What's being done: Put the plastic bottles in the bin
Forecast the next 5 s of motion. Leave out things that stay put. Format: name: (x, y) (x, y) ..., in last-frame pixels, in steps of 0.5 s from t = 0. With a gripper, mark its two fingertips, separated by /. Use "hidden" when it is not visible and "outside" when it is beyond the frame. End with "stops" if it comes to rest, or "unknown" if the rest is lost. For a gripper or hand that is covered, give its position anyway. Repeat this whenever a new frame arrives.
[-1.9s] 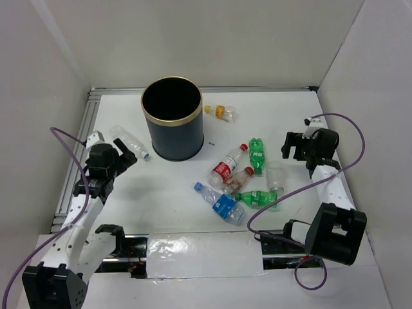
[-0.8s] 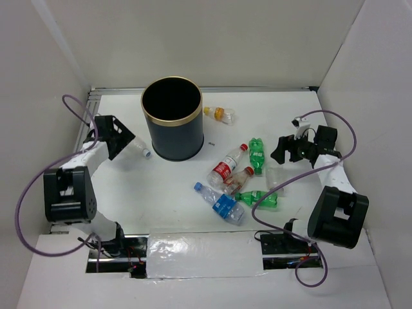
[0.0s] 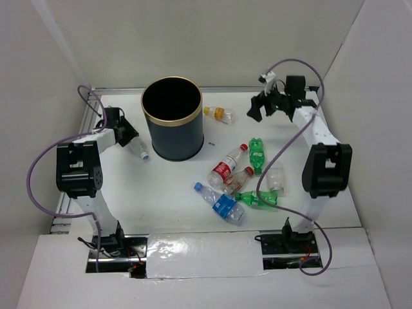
clear bottle with white cap: (133, 143) (127, 92) (160, 83) (177, 101) (172, 111) (175, 113) (173, 114) (173, 114) (173, 114) hidden hidden
small bottle with yellow cap and orange label: (220, 115) (220, 113) (221, 112) (225, 106) (212, 51) (168, 98) (164, 117) hidden hidden hidden hidden
bottle with blue label and cap: (220, 203) (220, 203) (220, 203) (220, 203) (220, 203) (220, 203) (218, 206) (214, 210) (184, 117) (172, 104) hidden
crumpled green bottle: (257, 155) (257, 155) (257, 155) (257, 155) (257, 155) (257, 155) (257, 155) (259, 154) (258, 154) (258, 154) (261, 147)
robot's left gripper: (130, 141)/(137, 135) (118, 83)/(127, 78) (161, 82)/(171, 79) (164, 81)/(183, 78) (152, 124)/(169, 124) (179, 185)/(195, 178) (203, 205)/(217, 190) (210, 203)/(210, 203) (195, 108)/(195, 108) (143, 90)/(162, 83) (187, 114)/(209, 120)
robot's right gripper: (248, 115)/(261, 104) (226, 104)/(236, 91) (220, 119)/(227, 105) (230, 117)/(235, 107) (211, 67)/(218, 50) (172, 102)/(178, 80) (227, 101)/(240, 86) (256, 140)/(269, 133) (253, 147)/(267, 147) (252, 149)/(266, 151) (254, 144)/(263, 144)

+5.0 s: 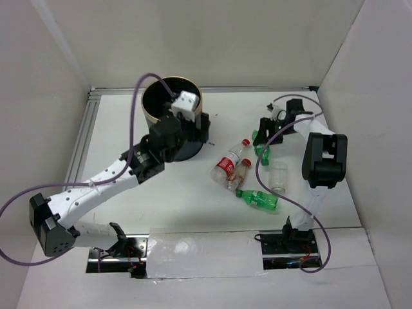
crumpled green bottle: (261, 147) (202, 73) (169, 99) (164, 113) (165, 113) (165, 113) hidden hidden hidden hidden hidden
large bottle with red label and cap: (229, 162) (229, 162) (229, 162) (230, 161) (228, 154) (189, 104) (162, 81) (169, 102) stops
clear capless plastic jar: (278, 178) (277, 179) (277, 179) (277, 179) (277, 179) (278, 178) (280, 176) (273, 159) (224, 82) (175, 91) (183, 107)
robot's left gripper: (187, 114)/(209, 121) (207, 159)/(225, 170) (201, 157)/(220, 167) (217, 153)/(233, 164) (225, 161)/(227, 162) (199, 87)/(207, 88) (155, 95)/(167, 95) (167, 98)/(192, 102) (201, 176)/(218, 190) (207, 183)/(225, 195) (229, 173)/(246, 185)
robot's right gripper: (254, 144)/(263, 144) (214, 62)/(219, 48) (156, 88)/(163, 71) (259, 81)/(270, 78) (272, 142)/(289, 141) (275, 166)/(292, 166) (272, 175)/(286, 177) (275, 156)/(287, 157) (217, 86)/(225, 69) (167, 93)/(173, 77) (224, 92)/(238, 81)

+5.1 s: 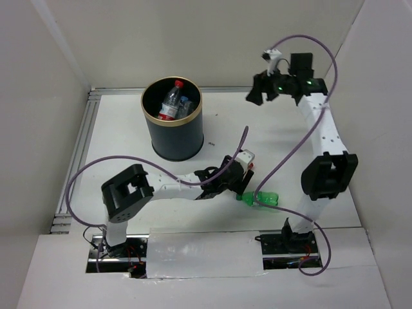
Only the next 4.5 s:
small brownish bottle with red cap: (239, 176) (244, 172) (243, 171) (245, 164) (245, 150) (186, 89) (164, 110) (161, 112) stops
green soda bottle: (258, 200) (259, 198) (259, 198) (259, 198) (259, 198) (259, 199) (258, 199) (257, 197) (200, 96) (166, 100)
robot's left gripper: (232, 174)/(246, 183) (234, 172)/(234, 172) (234, 155)/(246, 168) (237, 167)/(245, 177) (233, 160)/(242, 170) (183, 93)/(198, 97) (153, 102)/(176, 102) (144, 122)/(168, 124) (134, 171)/(154, 166) (139, 173)/(158, 168)
robot's right gripper: (245, 98)/(257, 90) (270, 146)/(276, 133) (266, 160)/(272, 144) (266, 166)/(272, 149) (266, 183)/(267, 160) (260, 183)/(258, 160) (259, 196)/(249, 174) (262, 202)/(257, 193) (210, 107)/(211, 92) (167, 110)/(173, 90)

